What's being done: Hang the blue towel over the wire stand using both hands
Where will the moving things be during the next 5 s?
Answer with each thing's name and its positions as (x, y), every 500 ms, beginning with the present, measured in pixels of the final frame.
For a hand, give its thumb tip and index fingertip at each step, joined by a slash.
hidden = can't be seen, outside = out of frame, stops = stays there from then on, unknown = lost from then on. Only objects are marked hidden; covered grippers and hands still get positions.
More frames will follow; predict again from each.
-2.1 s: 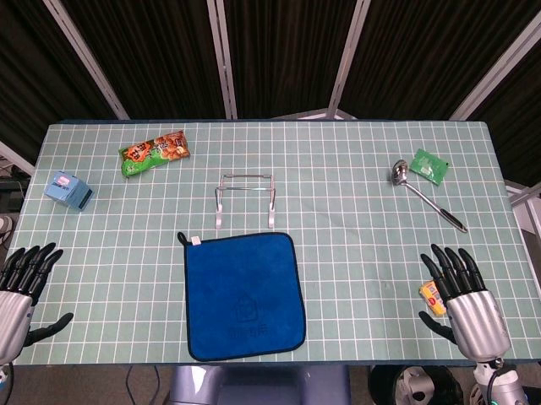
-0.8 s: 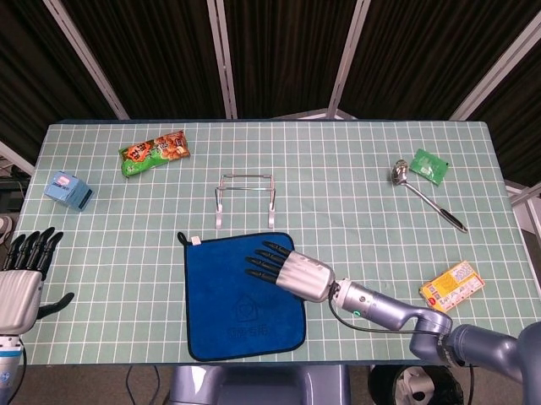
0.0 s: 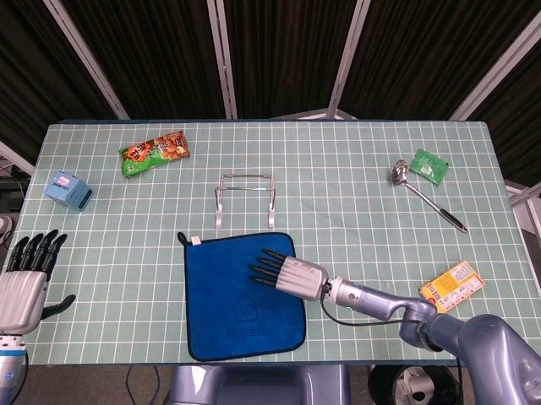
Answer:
left robot hand: (75, 296)/(67, 235) (77, 296)/(70, 235) (79, 296)/(71, 235) (79, 296)/(72, 235) (79, 296)/(73, 235) (81, 296)/(75, 236) (133, 295)/(144, 257) (171, 297)/(188, 273) (191, 294)/(206, 278) (208, 288)/(217, 279) (211, 283)/(216, 280)
right robot hand: (282, 289)/(249, 278) (292, 290)/(260, 279) (288, 289)/(259, 281) (274, 286)/(255, 280) (270, 285)/(264, 281) (269, 284)/(267, 282) (269, 284)/(267, 282) (269, 283)/(267, 280) (270, 283)/(268, 280) stops

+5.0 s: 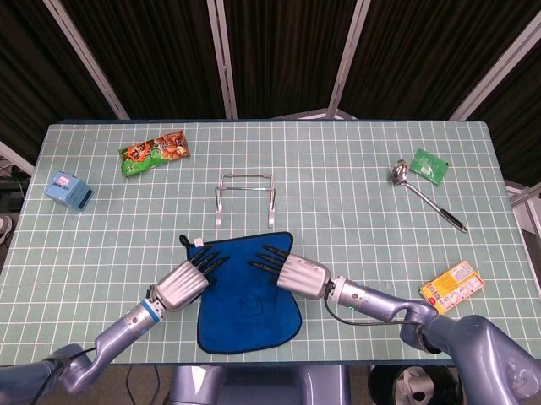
blue towel: (246, 292) (246, 271) (238, 228) (239, 197) (240, 177) (240, 177) (242, 188) (245, 196) (246, 199) stops
left robot hand: (211, 283)/(216, 280) (200, 262)/(206, 254) (181, 211)/(187, 201) (186, 177)/(192, 164) (184, 158)/(190, 144) (182, 159)/(188, 146) (184, 171)/(190, 160) (192, 182)/(197, 171) (194, 189)/(200, 169) (183, 199)/(190, 151) (155, 212)/(156, 156)
right robot hand: (273, 281)/(270, 279) (278, 258)/(274, 253) (286, 211)/(279, 201) (287, 178)/(279, 165) (291, 157)/(284, 144) (293, 156)/(286, 143) (294, 168)/(287, 157) (294, 177)/(287, 166) (296, 185)/(285, 164) (303, 202)/(278, 151) (320, 209)/(302, 156)

